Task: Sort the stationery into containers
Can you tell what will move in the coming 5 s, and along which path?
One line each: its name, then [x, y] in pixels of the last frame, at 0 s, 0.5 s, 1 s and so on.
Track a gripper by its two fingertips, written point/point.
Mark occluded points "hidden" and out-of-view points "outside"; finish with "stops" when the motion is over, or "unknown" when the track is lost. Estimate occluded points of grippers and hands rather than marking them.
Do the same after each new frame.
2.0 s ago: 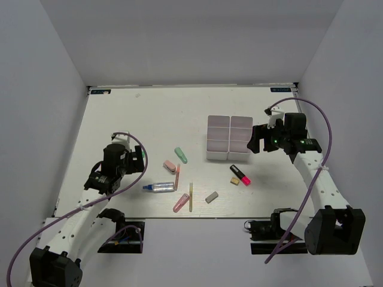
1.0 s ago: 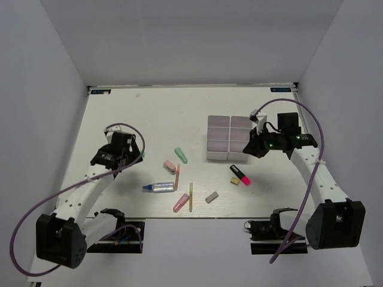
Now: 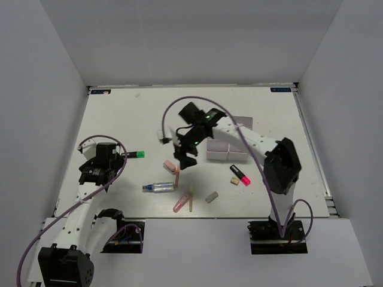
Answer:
clear bottle with blue cap: [159, 188] [159, 188] [159, 187] [159, 185] [164, 186] [164, 170] [196, 125] [203, 115] [213, 104] [214, 107] [215, 111]
thin orange pen: [177, 177] [177, 177] [177, 177] [178, 177] [181, 178] [188, 177] stops
robot's left gripper: [100, 176]/[115, 162] [81, 186]/[93, 168] [78, 186]/[89, 168] [77, 186]/[87, 168] [76, 186]/[87, 168] [78, 185]/[89, 167] [105, 169]/[120, 159] [118, 169]/[133, 161] stops
robot's right gripper: [181, 168]/[177, 155] [158, 180]/[155, 167] [161, 187]/[159, 175] [161, 192]/[159, 183] [168, 193]/[167, 187] [164, 175]/[164, 168] [195, 128]/[199, 122] [198, 119]/[201, 113] [209, 106]/[210, 101] [211, 111]/[212, 106] [212, 115]/[213, 110]

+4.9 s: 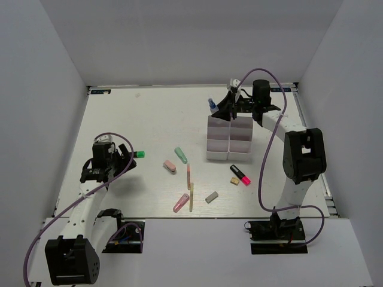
clear bottle with blue cap: [215, 110] [215, 114] [214, 120] [213, 121] [213, 121] [213, 121] [213, 121] [213, 121] [213, 121] [213, 121] hidden
black highlighter with green cap: [133, 155] [133, 155] [133, 155] [133, 155] [133, 155] [133, 155] [133, 155] [132, 156] [132, 157] [170, 135] [220, 115]
robot's left gripper: [119, 170]/[134, 162] [119, 170]/[134, 162] [125, 168]/[130, 165] [124, 172]/[135, 162] [129, 162]/[135, 150] [131, 167]/[134, 156] [132, 162]/[135, 151] [130, 164]/[132, 153] [129, 161]/[131, 157] [166, 134]/[171, 133] [220, 112]/[225, 115]
robot's right gripper: [212, 114]/[213, 109] [213, 118]/[214, 113] [213, 121]/[214, 114] [222, 117]/[228, 105] [234, 142]/[237, 139] [240, 145]/[243, 142] [241, 146]/[244, 143] [244, 145]/[247, 143] [246, 144]/[249, 142] [246, 146]/[246, 146] [254, 144]/[254, 144]

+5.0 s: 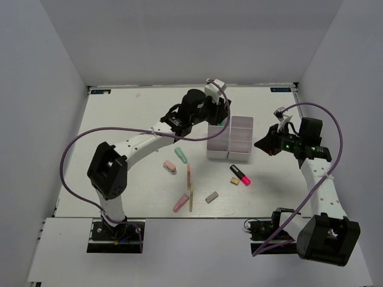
black highlighter with green cap: [223, 114] [238, 109] [244, 107] [244, 111] [244, 114] [244, 126] stops
robot's left gripper: [223, 111]/[228, 113] [242, 106]/[246, 109] [244, 106]/[248, 109] [244, 109]/[248, 112] [241, 111]/[248, 116] [244, 114]/[246, 115] [189, 119]/[204, 123] [129, 168]/[147, 166] stops
robot's right gripper: [255, 143]/[255, 143] [261, 141]/[261, 141] [263, 141]/[263, 141] [264, 141]/[264, 141] [264, 141]/[265, 140] [258, 142]/[269, 139] [251, 157]/[251, 157] [242, 184]/[248, 177] [238, 176]/[245, 170] [235, 172]/[241, 166] [235, 175]/[240, 170]

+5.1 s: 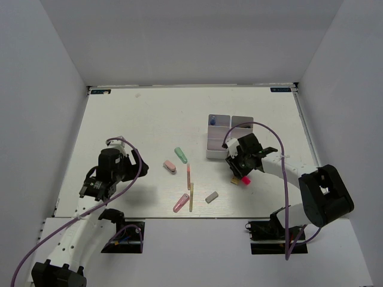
black highlighter with pink cap: [240, 175] [236, 180] [230, 147] [233, 118] [234, 118] [236, 121] stops
robot's left gripper: [130, 170]/[147, 166] [130, 170]/[147, 166] [131, 171]/[148, 167] [132, 172]/[149, 168] [132, 172]/[149, 169] [133, 171]/[150, 168] [134, 171]/[151, 168] [150, 169]/[150, 169] [158, 158]/[171, 150] [167, 168]/[175, 159] [170, 170]/[173, 167]
robot's right gripper: [235, 174]/[239, 170] [231, 180]/[234, 177] [226, 145]/[229, 141] [232, 110]/[236, 107] [236, 106]/[240, 103] [238, 110]/[242, 108] [234, 120]/[246, 113] [239, 114]/[240, 114] [236, 138]/[248, 131] [240, 141]/[252, 136] [243, 140]/[256, 135]

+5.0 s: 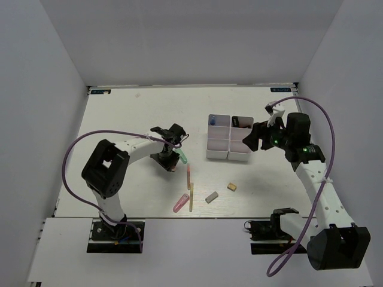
small pink stapler: [169, 166] [195, 144] [217, 133] hidden hidden hidden hidden hidden hidden hidden [220, 138]
robot's left gripper: [170, 170]/[173, 167] [194, 147]/[198, 143] [217, 134]/[220, 130] [221, 131]/[224, 126] [220, 132]/[223, 128] [220, 133]/[222, 128] [217, 134]/[219, 130] [216, 136]/[219, 132] [217, 136]/[221, 130] [226, 130]/[226, 130] [168, 145]/[176, 143]
robot's right gripper: [243, 140]/[256, 135] [252, 138]/[252, 138] [257, 137]/[257, 137] [261, 137]/[261, 137] [264, 136]/[264, 136] [267, 135]/[267, 135] [269, 134]/[269, 134] [269, 134]/[270, 134] [269, 134]/[269, 134] [265, 137]/[271, 136] [257, 143]/[257, 143]

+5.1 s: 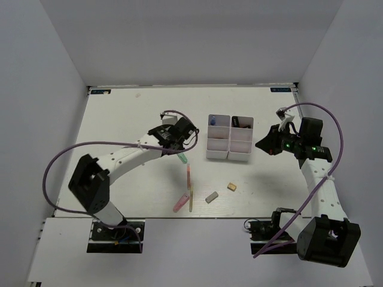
translucent green cutter: [181, 155] [181, 155] [181, 155] [182, 156] [181, 157] [200, 151] [229, 136] hidden [247, 123] [245, 127] [246, 135]
robot's left gripper: [169, 148]/[176, 147] [174, 152]/[183, 148] [178, 156]/[187, 152] [177, 154]/[184, 151] [178, 155]/[182, 153] [192, 147]/[197, 144] [223, 134]/[228, 131] [232, 131]/[237, 133] [247, 121]/[251, 124] [244, 125]/[247, 129] [243, 125]/[249, 130]

